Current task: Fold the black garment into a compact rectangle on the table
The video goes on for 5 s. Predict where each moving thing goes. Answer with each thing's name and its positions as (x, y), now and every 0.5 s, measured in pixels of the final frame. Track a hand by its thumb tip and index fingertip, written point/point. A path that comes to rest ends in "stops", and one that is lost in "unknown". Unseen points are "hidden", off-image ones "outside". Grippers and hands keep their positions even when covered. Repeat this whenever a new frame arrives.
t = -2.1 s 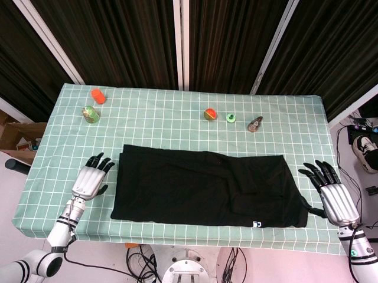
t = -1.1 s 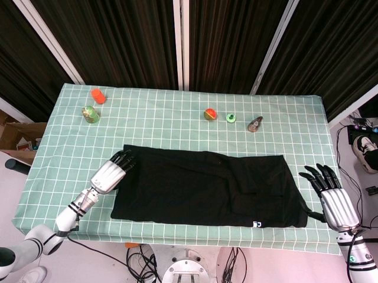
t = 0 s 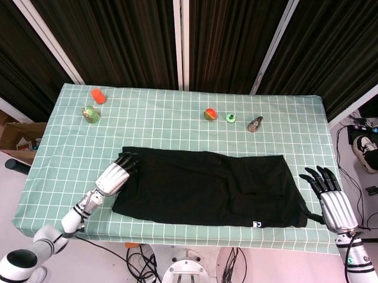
black garment: (205, 188) (168, 184) (157, 182) (180, 182) (195, 182) (197, 182) stops
left robot hand: (126, 187)/(139, 165) (84, 186)/(97, 162) (90, 181)/(100, 160) (156, 178)/(166, 159) (211, 179)/(218, 162) (229, 182)/(237, 156) (232, 187)/(242, 154) (204, 196)/(217, 169) (216, 207)/(229, 182) (199, 202)/(212, 175) (151, 189)/(162, 163)
right robot hand: (300, 202)/(299, 175) (297, 200)/(297, 175) (301, 202)/(301, 176) (313, 202)/(315, 176) (320, 202)/(323, 176) (321, 202)/(324, 175) (320, 201)/(323, 175) (315, 201)/(317, 174) (309, 200)/(310, 175) (282, 199)/(278, 176) (247, 208)/(239, 194)

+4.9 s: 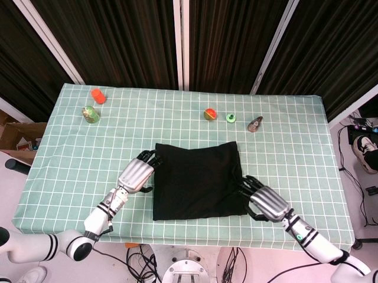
black garment: (199, 182) (205, 185) (206, 185) (206, 185) (207, 185) (205, 184) (175, 179) (161, 177) (175, 176) (182, 175) (182, 176)
left robot hand: (152, 188)/(162, 162) (149, 193)/(160, 169) (147, 190)/(160, 170) (162, 195)/(175, 178) (171, 196)/(183, 182) (167, 194)/(178, 181) (136, 187)/(147, 171) (130, 184)/(142, 169) (170, 185)/(179, 172) (191, 183)/(200, 171) (192, 181)/(211, 158)
right robot hand: (246, 205)/(239, 191) (253, 219)/(242, 205) (264, 206)/(252, 188) (281, 197)/(270, 177) (286, 195)/(276, 175) (286, 194)/(277, 174) (286, 195)/(276, 175) (291, 198)/(283, 177) (297, 200)/(290, 179) stops

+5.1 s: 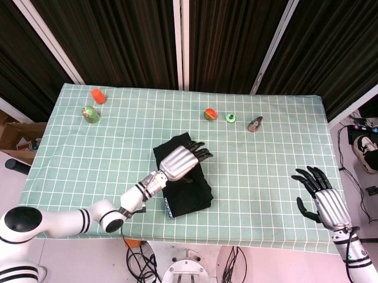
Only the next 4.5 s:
black garment: (182, 176) (182, 176) (182, 176) (188, 183) (189, 183) (189, 183) (189, 183) (187, 183) stops
left robot hand: (192, 181)/(213, 155) (139, 177)/(149, 146) (124, 186)/(132, 154) (135, 181)/(145, 151) (165, 183)/(180, 159) (178, 175)/(184, 158) (176, 174)/(180, 157) (169, 178)/(172, 161) (139, 170)/(140, 150) (94, 160)/(93, 134)
right robot hand: (298, 198)/(291, 176) (257, 192)/(242, 177) (207, 205)/(194, 196) (214, 221)/(203, 210) (261, 201)/(246, 184) (279, 196)/(265, 177) (283, 194)/(269, 175) (283, 194)/(269, 175) (296, 192)/(288, 169) (314, 191)/(315, 159)

